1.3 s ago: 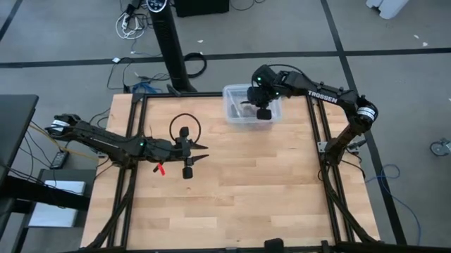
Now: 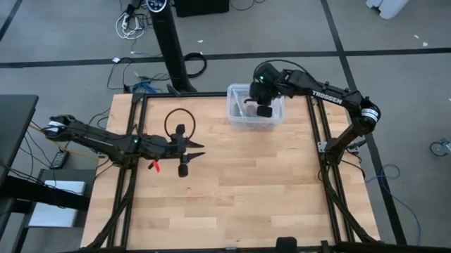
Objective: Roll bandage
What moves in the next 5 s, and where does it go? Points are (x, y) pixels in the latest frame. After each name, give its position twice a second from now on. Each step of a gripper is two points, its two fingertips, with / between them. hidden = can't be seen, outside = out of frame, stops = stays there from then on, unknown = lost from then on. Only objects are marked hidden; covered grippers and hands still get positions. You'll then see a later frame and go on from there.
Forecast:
robot's left gripper: (205, 147)/(205, 153) (200, 145)/(201, 150) (200, 145)/(201, 150) (192, 143)/(192, 144) (188, 152)/(188, 152) (176, 147)/(176, 148) (178, 143)/(178, 143) (177, 137)/(177, 137) stops
robot's right gripper: (256, 101)/(256, 97) (254, 100)/(255, 98) (257, 99)/(257, 99) (253, 99)/(253, 99) (255, 129)/(255, 129) (274, 137)/(274, 137) (281, 136)/(281, 136) stops

